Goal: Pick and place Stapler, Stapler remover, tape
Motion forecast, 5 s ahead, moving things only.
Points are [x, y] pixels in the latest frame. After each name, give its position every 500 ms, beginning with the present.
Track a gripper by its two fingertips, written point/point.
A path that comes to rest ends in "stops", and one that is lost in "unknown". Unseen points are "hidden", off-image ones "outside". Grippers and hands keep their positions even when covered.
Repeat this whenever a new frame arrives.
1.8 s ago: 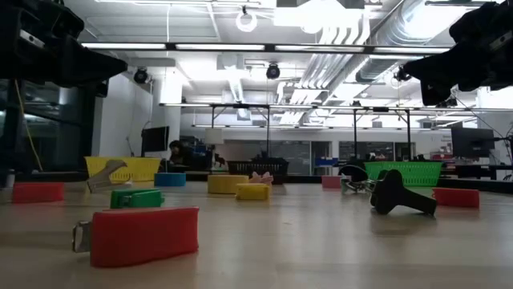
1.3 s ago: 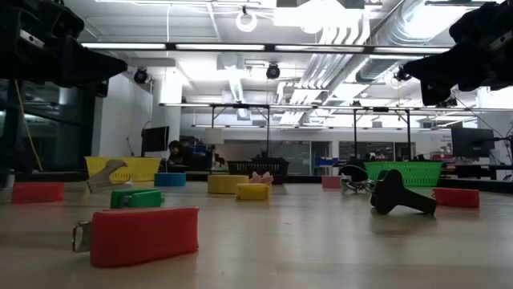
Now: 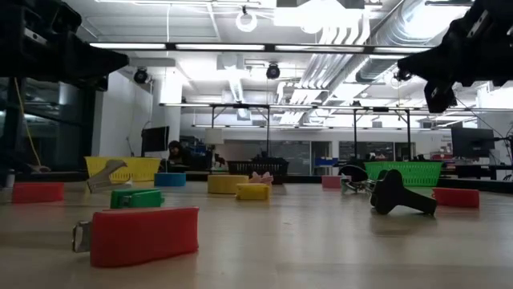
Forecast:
robot's right gripper: [397, 63]/[397, 63] [397, 88]/[397, 88] [403, 118]/[403, 118] [464, 124]/[464, 124] outside outside outside outside outside outside outside

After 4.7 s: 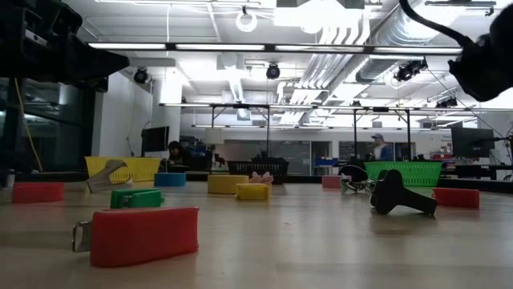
black tape roll: hidden hidden hidden hidden [446, 102] [423, 108] [385, 118] [385, 118] [382, 132] [390, 142] [398, 153]
robot's right gripper: outside outside outside outside [470, 114]/[473, 114] [400, 114]/[403, 113] [375, 123]/[378, 123] [373, 122]/[376, 122] [370, 136]/[373, 136] [386, 150]/[389, 150] [383, 152]/[387, 152]

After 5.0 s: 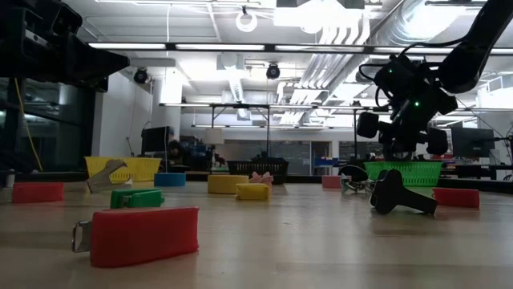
robot's right gripper: [383, 152]/[387, 152] [381, 151]/[389, 153] [377, 152]/[387, 154] [375, 152]/[387, 155] [373, 153]/[389, 158] [367, 151]/[383, 155] [373, 155]/[389, 156] [356, 150]/[371, 153] [330, 139]/[339, 142] [334, 150]/[341, 152] [331, 162]/[336, 162]

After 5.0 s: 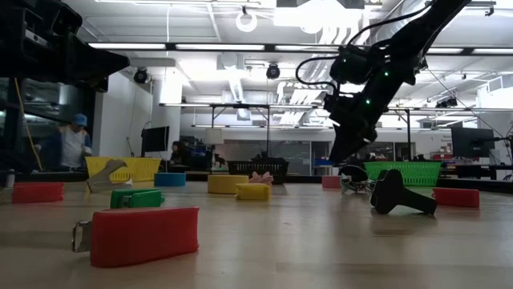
pinkish-red tape roll: [333, 181] [333, 181] [333, 181] [333, 181] [333, 181] [338, 177] [352, 166] [383, 151] [397, 153] hidden hidden
robot's right gripper: [331, 162]/[336, 162] [332, 163]/[335, 161] [334, 164]/[338, 162] [335, 177]/[341, 175] [330, 178]/[334, 175] [332, 188]/[335, 185] [343, 162]/[344, 162] [372, 148]/[374, 147] [390, 153]/[392, 152] [390, 159]/[393, 159] [384, 162]/[392, 161]

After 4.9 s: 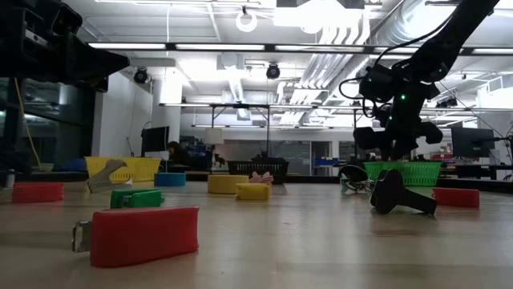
yellow tape roll: [228, 184] [228, 184] [228, 184] [228, 184] [228, 184] [228, 184] [228, 184] [228, 184] [228, 184] [230, 184] [246, 178]
robot's right gripper: [385, 162]/[391, 161] [379, 160]/[392, 159] [378, 159]/[389, 158] [368, 153]/[379, 151] [341, 142]/[351, 140] [297, 117]/[301, 120] [270, 103]/[272, 106] [234, 135]/[234, 135] [226, 174]/[225, 169] [231, 184]/[230, 180] [241, 186]/[241, 184]

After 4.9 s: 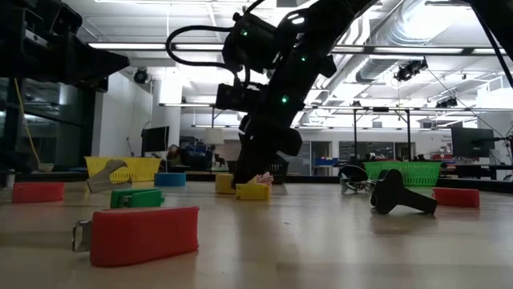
yellow tape roll: [236, 184] [287, 155] [345, 135] [366, 125] [399, 130] [412, 142] [416, 149] hidden hidden hidden hidden
robot's right gripper: [237, 187]/[236, 183] [284, 158]/[285, 157] [342, 141]/[343, 139] [361, 131]/[362, 130] [391, 135]/[393, 134] [400, 143]/[403, 143] [403, 149]/[407, 149] [404, 151]/[408, 151] [401, 153]/[410, 152] [397, 153]/[413, 151] [364, 141]/[376, 141]

